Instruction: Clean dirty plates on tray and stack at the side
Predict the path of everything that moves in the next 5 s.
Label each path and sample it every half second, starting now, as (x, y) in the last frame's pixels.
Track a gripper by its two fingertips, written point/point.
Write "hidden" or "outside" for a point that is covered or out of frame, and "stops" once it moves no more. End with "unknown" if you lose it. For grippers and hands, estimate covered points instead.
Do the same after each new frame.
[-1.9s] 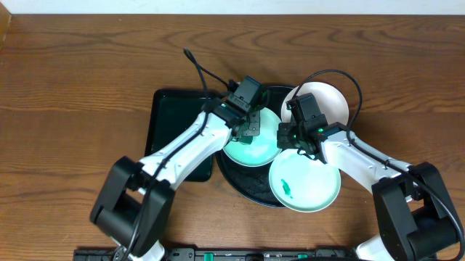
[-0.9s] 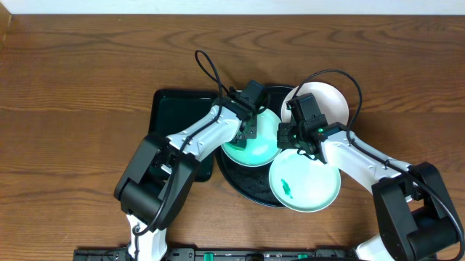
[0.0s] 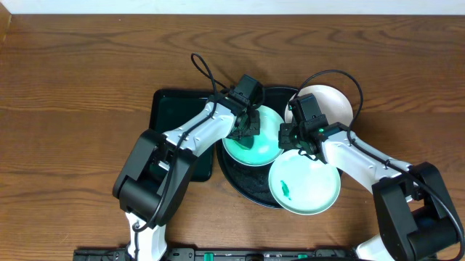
green sponge: (244, 138) (262, 142) (245, 141) (239, 143) (246, 143) (254, 144) (258, 144) (244, 136) (236, 138) (240, 140) (245, 142)
robot's left gripper: (248, 130)/(250, 130) (265, 133)/(267, 133) (244, 128)/(246, 128) (237, 132)/(239, 132) (239, 134)/(241, 134) (255, 135)/(257, 135) (259, 133)/(261, 133) (242, 123)/(244, 123) (232, 128)/(234, 128) (230, 132)/(231, 132) (237, 133)/(238, 133)

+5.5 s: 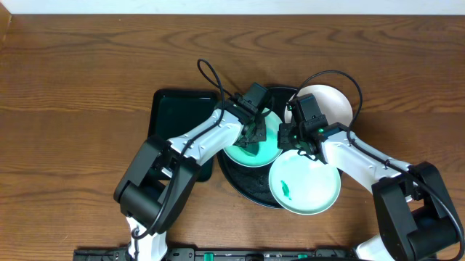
green sponge: (249, 144) (262, 149) (232, 133) (186, 141) (180, 154) (179, 157) (179, 157) (179, 154) stops
robot's left gripper: (253, 136)/(255, 136) (264, 140)/(266, 140) (229, 121)/(231, 120) (186, 129)/(188, 129) (180, 146)/(182, 146) (178, 147)/(182, 147) (177, 148)/(184, 147) (171, 147)/(185, 145) (133, 120)/(153, 111) (121, 128)/(147, 112) (120, 128)/(148, 112)

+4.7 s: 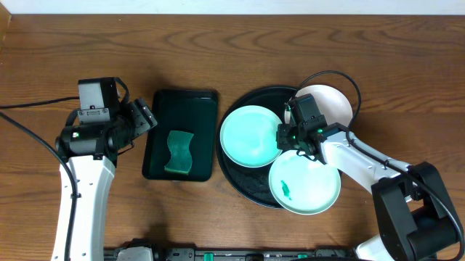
mint green plate: (251, 136) (252, 136) (253, 137) (253, 138) (254, 140) (254, 134) (246, 122) (214, 110) (188, 99) (188, 91) (186, 83)
robot's right gripper: (280, 136)/(284, 136) (282, 136)/(282, 136) (283, 137)/(283, 137) (284, 132)/(284, 132) (286, 136)/(286, 136) (287, 132)/(287, 132) (284, 112)/(284, 112) (243, 90)/(243, 90) (217, 92)/(217, 92) (218, 81)/(218, 81) (216, 67)/(216, 67)

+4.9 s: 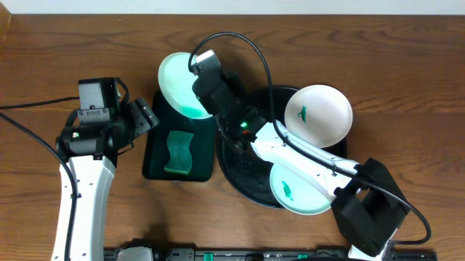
mint green plate: (187, 86) (182, 75) (180, 80) (182, 81) (185, 83) (189, 86) (189, 86) (189, 86) (191, 90) (198, 103) (200, 106)
robot's right gripper: (216, 71)/(216, 71) (210, 59)/(210, 59) (199, 66)/(199, 66) (199, 67)/(199, 67) (200, 68)/(200, 68) (201, 70)/(201, 70) (201, 70)/(201, 70) (201, 70)/(201, 70) (202, 72)/(202, 72) (209, 82)/(209, 82) (210, 82)/(210, 82)

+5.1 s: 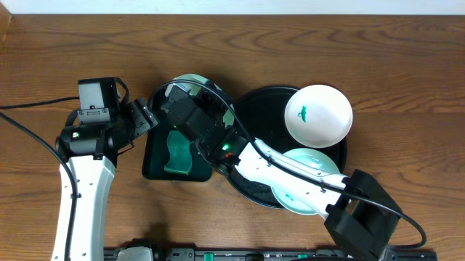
mint green plate: (200, 106) (199, 105) (195, 97) (203, 107) (254, 76) (349, 86) (403, 111) (401, 131) (393, 132) (391, 132) (388, 132)
robot's right gripper: (210, 82)/(210, 82) (210, 82)/(210, 82) (212, 83)/(212, 83) (228, 90)/(228, 90) (296, 71)/(296, 71) (391, 93)/(391, 93) (442, 127)/(442, 127) (432, 148)/(432, 148) (420, 153)/(420, 153) (417, 154)/(417, 154) (412, 156)/(412, 156)

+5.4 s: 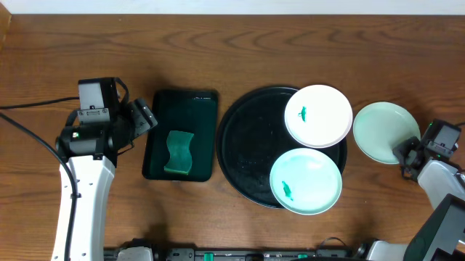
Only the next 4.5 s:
mint plate with green stain: (305, 181) (305, 181) (305, 181) (305, 181) (305, 181) (305, 181) (300, 180) (280, 165) (260, 147) (259, 150)
robot's right gripper: (408, 154)/(412, 159) (399, 133)/(416, 149) (341, 150)/(360, 157) (325, 181)/(342, 187) (333, 185)/(344, 188) (335, 182)/(341, 185) (335, 191)/(335, 191) (309, 167)/(309, 167) (293, 155)/(293, 155) (283, 156)/(289, 159)

